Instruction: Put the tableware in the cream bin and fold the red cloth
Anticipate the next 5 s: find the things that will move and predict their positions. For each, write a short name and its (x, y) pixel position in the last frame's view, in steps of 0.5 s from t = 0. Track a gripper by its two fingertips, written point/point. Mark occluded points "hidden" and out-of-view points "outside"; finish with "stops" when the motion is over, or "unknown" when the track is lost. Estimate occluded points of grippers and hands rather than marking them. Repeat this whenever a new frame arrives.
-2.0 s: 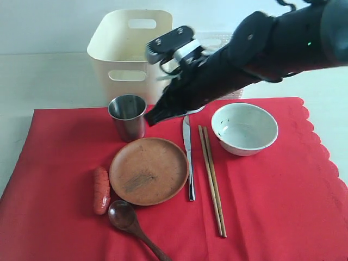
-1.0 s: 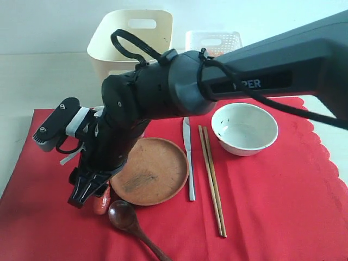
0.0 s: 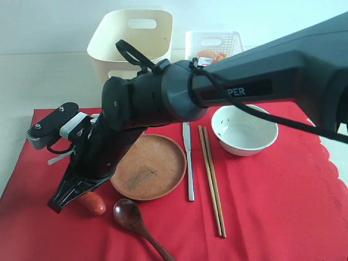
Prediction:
red sausage: (87, 198) (89, 203) (84, 201) (106, 127) (223, 21) (204, 47) (193, 63) stops
robot's right gripper: (77, 190)/(79, 188) (72, 201)/(86, 185) (69, 231)/(81, 212) (85, 108)/(98, 93) (216, 29)/(231, 24) (205, 50)/(222, 46) (233, 31)/(235, 31) (173, 145)/(174, 145) (156, 189)/(162, 183) (147, 198)/(172, 177) (165, 199)/(183, 171)

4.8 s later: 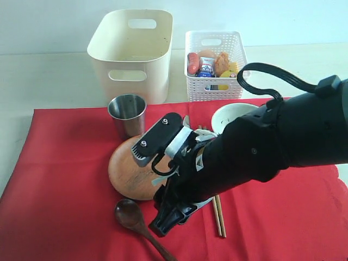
white bowl: (245, 129) (245, 129) (245, 129) (248, 128) (237, 105) (196, 56) (152, 20) (132, 52) (130, 70) (130, 73) (130, 73)
robot's right gripper: (157, 211)/(178, 184) (195, 152)/(218, 135) (201, 139)/(224, 124) (215, 148)/(223, 143) (224, 106)/(227, 104) (202, 13)/(206, 12) (114, 9)/(118, 8) (113, 38)/(118, 37) (112, 43)/(140, 37) (169, 32)/(169, 32) (197, 87)/(198, 87)

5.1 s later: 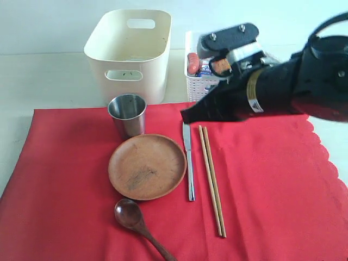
wooden chopstick: (210, 181) (210, 181) (208, 181) (239, 169) (236, 101) (206, 47) (161, 17) (131, 3) (133, 5) (131, 39) (133, 50)
wooden chopstick: (215, 182) (215, 182) (214, 182) (242, 170) (242, 109) (210, 55) (163, 22) (133, 7) (135, 8) (172, 116) (234, 178)
robot's right gripper: (204, 105)/(204, 105) (213, 160)/(224, 156) (192, 176)/(212, 165) (221, 165)/(224, 163) (234, 89)/(238, 87) (182, 29)/(186, 27) outside outside outside outside outside

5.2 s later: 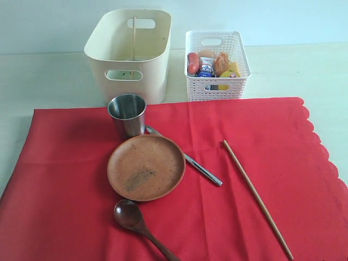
wooden chopstick: (258, 200) (258, 200) (259, 200) (254, 173) (223, 36) (152, 3) (135, 15) (135, 39) (136, 53) stops
robot's right gripper: outside (265, 158)/(265, 158) (237, 180)/(255, 176) (248, 180)/(251, 179) (213, 8)/(217, 7) outside outside outside (226, 10)/(226, 10) (166, 113)/(167, 113) (138, 97)/(160, 92)

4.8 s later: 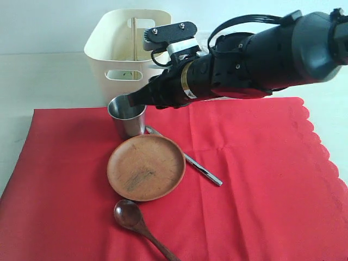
wooden chopstick: (134, 53) (134, 53) (134, 53) (134, 53) (134, 53) (135, 50) (138, 45) stops
wooden chopstick: (136, 53) (136, 53) (136, 53) (136, 53) (136, 53) (137, 50) (139, 45) stops
steel cup: (128, 116) (128, 116) (130, 116) (121, 93) (99, 49) (97, 40) (114, 61) (121, 69) stops
robot's right gripper: (147, 97)/(164, 92) (128, 96)/(150, 91) (136, 104)/(148, 101) (134, 95)/(136, 94) (110, 31)/(114, 30) (116, 9)/(119, 9) (120, 17)/(141, 18) (175, 22)/(175, 22) (184, 118)/(184, 118) (136, 210)/(149, 196) (140, 250)/(159, 226)

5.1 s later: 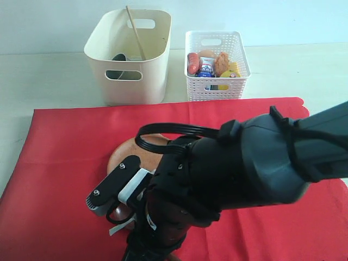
wooden chopstick: (139, 43) (139, 43) (139, 43) (139, 43) (139, 43) (142, 47) (147, 54) stops
wooden chopstick: (140, 44) (140, 44) (140, 44) (140, 44) (140, 44) (145, 45) (154, 46) stops
steel cup: (121, 69) (121, 69) (121, 69) (121, 69) (121, 69) (124, 69) (129, 68) stops
dark wooden spoon: (144, 231) (142, 226) (104, 161) (101, 26) (120, 5) hidden hidden hidden hidden hidden hidden
robot's right gripper: (143, 253)/(160, 229) (143, 236)/(148, 230) (94, 183)/(98, 177) (96, 6)/(102, 2) outside outside outside (178, 47)/(179, 47) (208, 140)/(209, 139) (195, 163)/(211, 153) (188, 176)/(202, 164)

